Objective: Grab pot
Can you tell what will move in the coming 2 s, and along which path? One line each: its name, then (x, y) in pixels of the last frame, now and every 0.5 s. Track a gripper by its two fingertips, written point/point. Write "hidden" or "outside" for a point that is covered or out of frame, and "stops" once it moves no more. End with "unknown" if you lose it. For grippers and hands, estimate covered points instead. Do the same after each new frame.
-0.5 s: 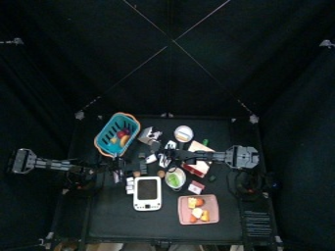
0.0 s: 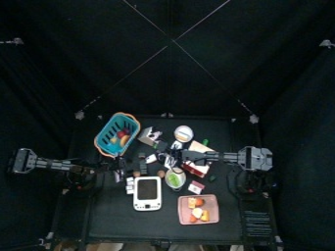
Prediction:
left gripper: (132, 172)/(132, 162) (142, 173)/(142, 162) (137, 174)/(136, 165) stops
right gripper: (162, 147)/(157, 157) (172, 160)/(169, 171) (172, 162)/(170, 173) (170, 164)/(170, 174) (169, 166)/(170, 174)

